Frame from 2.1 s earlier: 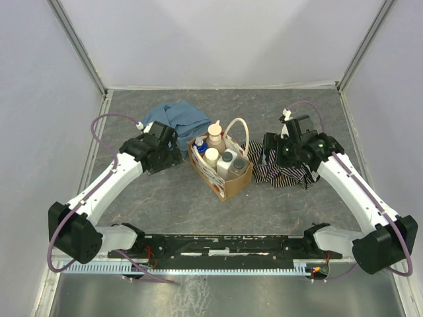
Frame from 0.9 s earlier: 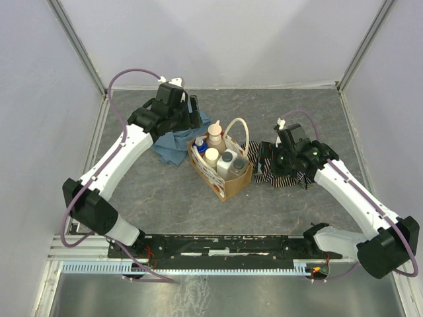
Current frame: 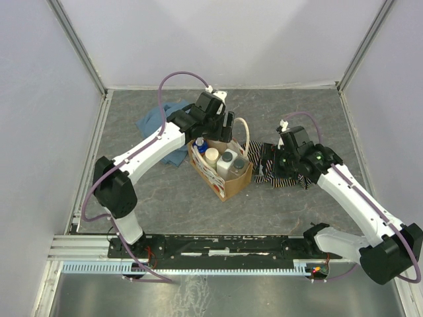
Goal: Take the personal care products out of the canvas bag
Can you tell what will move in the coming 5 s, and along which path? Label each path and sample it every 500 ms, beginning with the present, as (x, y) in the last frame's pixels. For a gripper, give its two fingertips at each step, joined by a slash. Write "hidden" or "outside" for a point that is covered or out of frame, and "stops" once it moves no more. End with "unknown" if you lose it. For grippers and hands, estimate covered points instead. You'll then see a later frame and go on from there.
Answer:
beige pump bottle: (215, 142) (215, 142) (215, 142) (215, 141) (215, 138) (212, 128) (193, 125) (161, 140) (167, 168) (174, 170) (180, 171)
robot's left gripper: (213, 135)/(231, 139) (214, 134)/(230, 137) (212, 131)/(229, 135) (214, 129)/(226, 132) (211, 127)/(223, 130) (208, 106)/(221, 108) (178, 94)/(193, 95) (150, 113)/(166, 112) (159, 147)/(173, 145) (166, 154)/(179, 152) (172, 152)/(186, 150)
robot's right gripper: (254, 173)/(276, 176) (254, 173)/(277, 176) (255, 175)/(278, 177) (255, 175)/(278, 178) (256, 178)/(279, 181) (256, 180)/(278, 183) (254, 180)/(277, 184) (246, 179)/(268, 179) (214, 154)/(236, 150) (196, 142)/(217, 136) (196, 149)/(215, 140)

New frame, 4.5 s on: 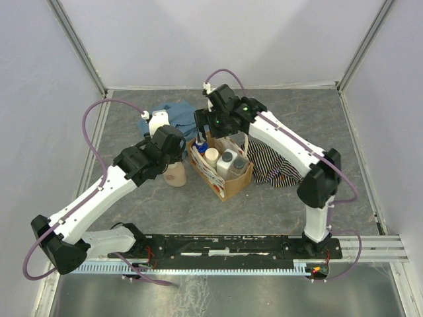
beige pump bottle: (174, 170) (180, 171) (184, 172) stops
orange bottle with blue top: (202, 149) (202, 149) (202, 149) hidden (202, 148) (204, 140) (217, 131) (245, 174) (255, 192) (264, 195) (267, 193)
robot's left gripper: (164, 152)/(177, 149) (170, 155)/(183, 152) (173, 149)/(189, 145) (171, 148)/(188, 144) (169, 148)/(186, 143) (166, 148)/(183, 144) (168, 148)/(185, 144) (173, 147)/(190, 143) (177, 141)/(193, 137) (195, 137)/(211, 134) (204, 141)/(219, 141)
robot's right gripper: (198, 141)/(220, 135) (197, 147)/(217, 139) (194, 157)/(211, 146) (198, 157)/(210, 148) (196, 152)/(208, 145) (196, 146)/(210, 138) (212, 120)/(229, 111) (240, 166)/(256, 156) (246, 192)/(262, 184) (254, 192)/(270, 188) (254, 188)/(278, 184)

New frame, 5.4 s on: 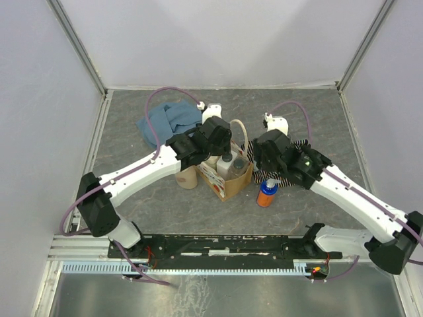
white rectangular bottle with dark cap: (226, 166) (226, 166) (226, 166) (226, 166) (225, 167) (225, 167) (225, 167) (223, 159) (203, 157) (184, 191) (183, 196)
robot's left gripper: (213, 145)/(228, 145) (221, 153)/(233, 155) (221, 155)/(233, 157) (219, 158)/(234, 161) (217, 162)/(233, 167) (222, 161)/(235, 166) (220, 161)/(232, 165) (216, 139)/(229, 143) (191, 140)/(204, 144) (175, 178)/(188, 181) (176, 182)/(188, 184)
robot's right gripper: (255, 160)/(275, 158) (242, 142)/(260, 141) (238, 138)/(254, 137) (244, 139)/(262, 137) (242, 142)/(259, 139) (235, 143)/(250, 140) (238, 141)/(243, 140) (239, 140)/(244, 139) (239, 141)/(244, 140) (241, 144)/(251, 142) (245, 143)/(259, 140)

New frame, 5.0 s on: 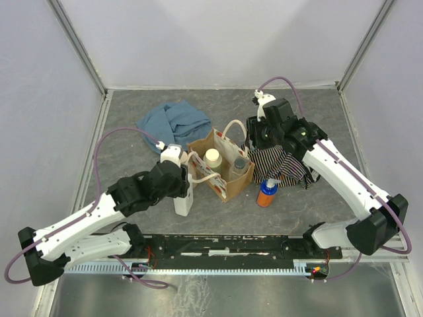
pale green bottle with cream cap: (212, 162) (212, 162) (212, 162) (212, 162) (212, 162) (212, 162) (212, 162) (212, 162) (214, 161) (215, 152) (213, 151)
robot's left gripper: (176, 182)/(188, 184) (170, 173)/(188, 174) (174, 161)/(193, 162) (205, 150)/(224, 157) (207, 151)/(226, 157) (203, 150)/(222, 155) (206, 152)/(223, 156) (209, 154)/(221, 157) (208, 152)/(220, 155) (209, 133)/(223, 136) (202, 130)/(216, 132)
robot's right gripper: (245, 143)/(259, 139) (244, 143)/(258, 140) (244, 145)/(257, 141) (245, 145)/(258, 141) (248, 145)/(262, 142) (249, 147)/(263, 143) (250, 148)/(263, 144) (250, 148)/(264, 144) (250, 149)/(264, 146) (250, 151)/(263, 147) (246, 150)/(260, 147)

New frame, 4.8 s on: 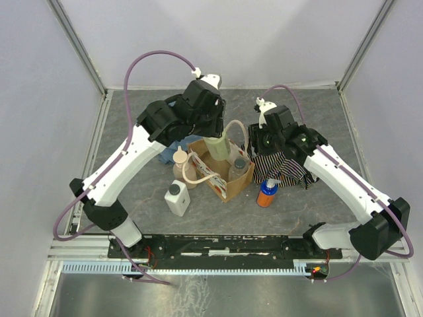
pale green bottle with cream cap: (217, 143) (205, 166) (198, 185) (196, 193) stops
clear bottle with dark cap: (237, 172) (237, 172) (237, 172) (237, 172) (237, 172) (237, 172) hidden hidden hidden (235, 162) (241, 178)
robot's left gripper: (208, 127)/(222, 129) (196, 138)/(210, 140) (191, 168)/(204, 170) (186, 177)/(199, 178) (188, 172)/(204, 174) (211, 158)/(226, 161) (224, 164)/(239, 168) (231, 167)/(245, 172) (234, 166)/(246, 170) (230, 151)/(242, 156) (238, 158)/(250, 166)
robot's right gripper: (247, 150)/(261, 147) (246, 150)/(260, 147) (245, 150)/(259, 147) (244, 150)/(257, 148) (244, 150)/(257, 148) (244, 150)/(258, 147) (251, 147)/(266, 145) stops

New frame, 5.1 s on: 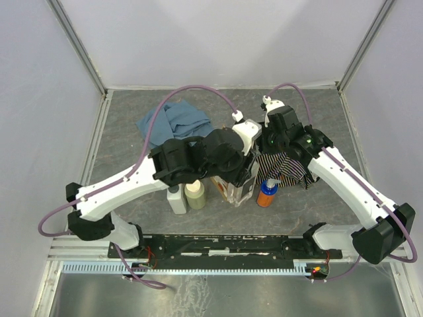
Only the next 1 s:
clear bottle with dark cap: (243, 183) (208, 197) (207, 199)
robot's left gripper: (237, 165)/(249, 174) (209, 180)/(220, 188) (203, 181)/(215, 187)

